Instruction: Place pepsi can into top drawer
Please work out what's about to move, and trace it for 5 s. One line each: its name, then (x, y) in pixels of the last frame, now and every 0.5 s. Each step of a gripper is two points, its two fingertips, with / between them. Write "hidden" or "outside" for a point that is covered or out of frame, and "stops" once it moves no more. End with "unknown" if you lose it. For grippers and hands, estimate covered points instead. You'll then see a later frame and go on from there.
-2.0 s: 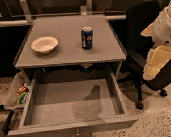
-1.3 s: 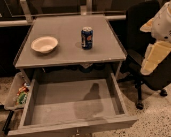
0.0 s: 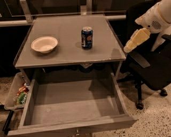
robot gripper: (126, 50)/(136, 21) (120, 50)/(130, 23) (109, 48)/(117, 26) (104, 48)/(111, 27) (100, 47)/(106, 28) (95, 46)/(102, 28) (91, 45)/(98, 28) (88, 46)/(94, 28) (85, 46)/(89, 29) (83, 44)/(87, 32) (83, 42)/(86, 34)

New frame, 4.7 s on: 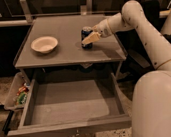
blue pepsi can: (87, 38) (87, 38) (90, 38) (94, 40) (98, 41) (100, 50) (101, 59) (103, 74) (101, 83) (98, 88) (92, 93)
robot gripper: (83, 43)/(86, 33) (83, 42)/(86, 34) (86, 42)/(88, 35) (89, 44)/(91, 36) (92, 45)/(95, 37) (94, 54)/(96, 45) (95, 62)/(98, 53) (96, 77)/(99, 68) (95, 86)/(98, 77) (91, 90)/(95, 82) (86, 95)/(91, 87)

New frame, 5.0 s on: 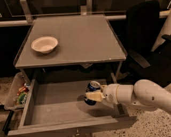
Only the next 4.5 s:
blue pepsi can: (92, 93) (91, 93) (91, 93) (90, 92) stops
robot gripper: (86, 95)/(91, 87) (85, 95)/(90, 87) (84, 95)/(90, 87) (84, 94)/(91, 87) (83, 93)/(92, 86) (82, 93)/(94, 87) (82, 93)/(94, 87) (82, 93)/(94, 87) (81, 94)/(95, 88) (80, 95)/(95, 88)

